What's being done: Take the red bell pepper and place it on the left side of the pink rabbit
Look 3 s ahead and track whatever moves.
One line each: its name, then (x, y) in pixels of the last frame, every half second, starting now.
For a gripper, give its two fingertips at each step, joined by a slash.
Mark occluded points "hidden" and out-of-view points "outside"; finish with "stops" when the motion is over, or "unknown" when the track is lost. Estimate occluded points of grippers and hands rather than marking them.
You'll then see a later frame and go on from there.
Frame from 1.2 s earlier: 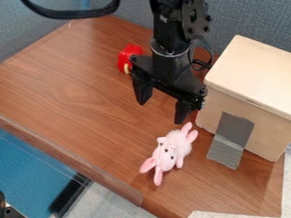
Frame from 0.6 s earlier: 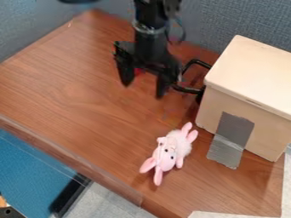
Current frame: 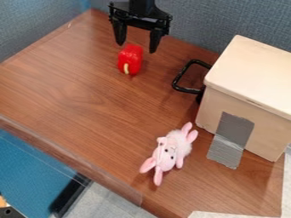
red bell pepper: (130, 60) (130, 60) (130, 60) (129, 61) (124, 80) (117, 104) (113, 118)
black robot gripper: (120, 45)/(152, 53) (121, 44)/(151, 52) (118, 53)/(146, 61) (115, 61)/(142, 69) (108, 80)/(135, 91) (100, 102)/(129, 117) (96, 116)/(125, 132)

